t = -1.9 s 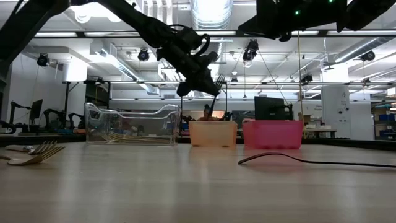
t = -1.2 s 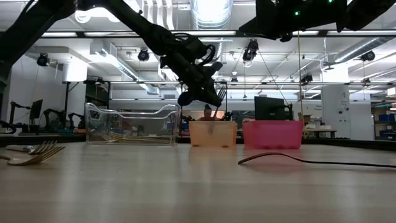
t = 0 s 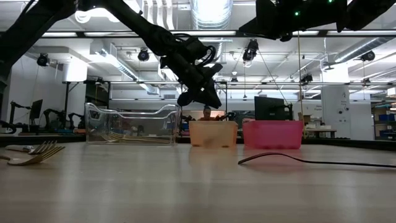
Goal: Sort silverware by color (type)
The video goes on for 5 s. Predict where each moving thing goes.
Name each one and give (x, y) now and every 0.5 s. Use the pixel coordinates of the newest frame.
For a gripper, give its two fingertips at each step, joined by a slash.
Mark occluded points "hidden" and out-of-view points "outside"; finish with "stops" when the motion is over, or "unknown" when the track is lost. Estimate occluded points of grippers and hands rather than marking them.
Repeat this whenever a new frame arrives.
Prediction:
white-handled fork: (30, 149) (30, 149) (30, 149) (30, 149) (30, 149) (30, 149) (30, 149) (31, 149) (32, 149) (34, 149) (67, 136)
robot's left gripper: (218, 106)/(220, 104) (220, 100)/(223, 98) (214, 78)/(216, 76) (181, 59)/(181, 56) (118, 76)/(116, 73) (46, 114)/(41, 113) (38, 123)/(20, 123) (29, 133)/(8, 135) (25, 151)/(3, 155) (20, 152)/(14, 153) (52, 140)/(51, 140)

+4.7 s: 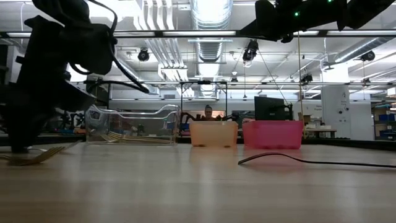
white-handled fork: (35, 149) (88, 126) (166, 85) (187, 66) (213, 70) (238, 94) (249, 145) stops
robot's left gripper: (22, 152)/(21, 152) (88, 126)/(88, 126) (168, 79)/(169, 79) (187, 56)/(188, 56) (208, 55)/(209, 54) (221, 42)/(222, 42) (220, 53)/(220, 53) (204, 25)/(204, 25) (172, 2)/(172, 2) (166, 3)/(166, 3) outside
robot's right gripper: (239, 34)/(244, 37) (239, 34)/(244, 36) (239, 30)/(244, 33) (232, 9)/(235, 14) (226, 15)/(229, 19) (227, 26)/(231, 29) (233, 33)/(238, 35) (235, 52)/(238, 54) (248, 99)/(253, 102) (255, 131)/(270, 135) (248, 142)/(262, 143)

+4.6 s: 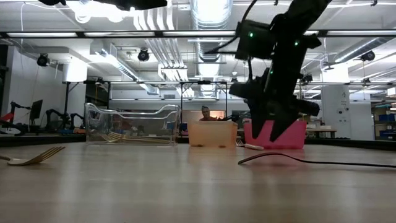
black-handled fork: (210, 144) (210, 144) (209, 144) (207, 144) (202, 144) stops
white-handled fork: (249, 146) (248, 146) (248, 146) (247, 146) (247, 147) (272, 150) (273, 150) (273, 150) (273, 150) (272, 151) (268, 149)
robot's left gripper: (166, 3)/(166, 3) outside (163, 4)/(163, 4) (163, 4)/(163, 4) (163, 4)/(163, 4) (163, 4)/(163, 4) (162, 5)/(162, 5) (158, 5)/(158, 5) stops
robot's right gripper: (255, 137)/(270, 140) (246, 143)/(260, 144) (247, 150)/(258, 150) (249, 150)/(255, 150) (262, 153)/(268, 153) (297, 152)/(304, 153) (284, 144)/(298, 146) (262, 141)/(275, 142) (264, 157)/(274, 156) (266, 157)/(271, 157) (264, 152)/(266, 152)

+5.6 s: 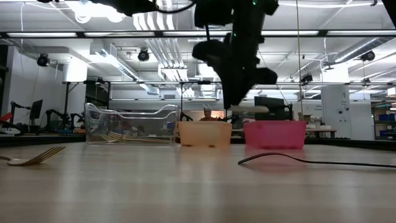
white-handled fork: (237, 109) (252, 99) (261, 97) (266, 101) (275, 113) (276, 118) (276, 126) (276, 134) (276, 138) (276, 138) hidden
robot's right gripper: (230, 110)/(232, 110) (238, 93)/(240, 93) (258, 100)/(260, 100) (261, 102)/(263, 102) (274, 116)/(276, 116) (275, 120)/(277, 120) (277, 125)/(279, 125) (278, 129)/(280, 129) (277, 129)/(282, 129) (278, 128)/(283, 127) (266, 95)/(270, 95)

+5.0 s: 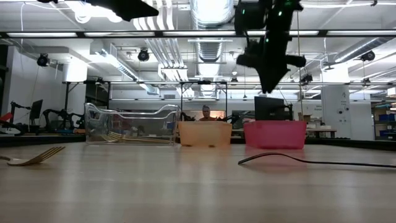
gold fork: (20, 159) (20, 159) (20, 159) (20, 159) (20, 159) (20, 159) (20, 159) (20, 159) (30, 147) (43, 132) (90, 107)
robot's left gripper: (158, 13)/(158, 13) (160, 26)/(160, 26) (157, 40)/(157, 40) (74, 92)/(74, 92) outside outside (15, 127)/outside outside outside outside (93, 109)/(93, 109)
robot's right gripper: (266, 95)/(270, 95) (233, 75)/(235, 76) (235, 50)/(237, 52) (235, 47)/(236, 48) (232, 36)/(232, 37) (228, 27)/(229, 28) (228, 27)/(229, 28) (228, 27)/(229, 28) (228, 27)/(228, 28) (228, 27)/(228, 28) (227, 23)/(227, 24)

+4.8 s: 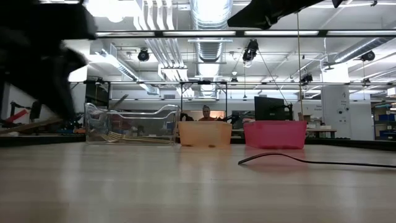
gold fork: (64, 118) (131, 90) (166, 38) (173, 32) (177, 33) (180, 37) (186, 38) (188, 37) (189, 38) (198, 41) (214, 42)
robot's left gripper: (70, 120)/(70, 120) (135, 92)/(135, 92) (170, 37)/(170, 37) (178, 27)/(178, 27) (182, 29)/(182, 29) (185, 31)/(185, 31) (192, 33)/(192, 33) (193, 32)/(193, 32) (193, 32)/(194, 33) (196, 33)/(197, 33) (197, 33)/(198, 33)
robot's right gripper: (227, 24)/(228, 25) (227, 23)/(227, 24) (222, 3)/(223, 5) outside (217, 7)/(221, 17) (196, 9)/(202, 19) (196, 10)/(201, 19) (199, 17)/(200, 18) (199, 18)/(199, 18) (200, 20)/(200, 20) (212, 34)/(212, 34)

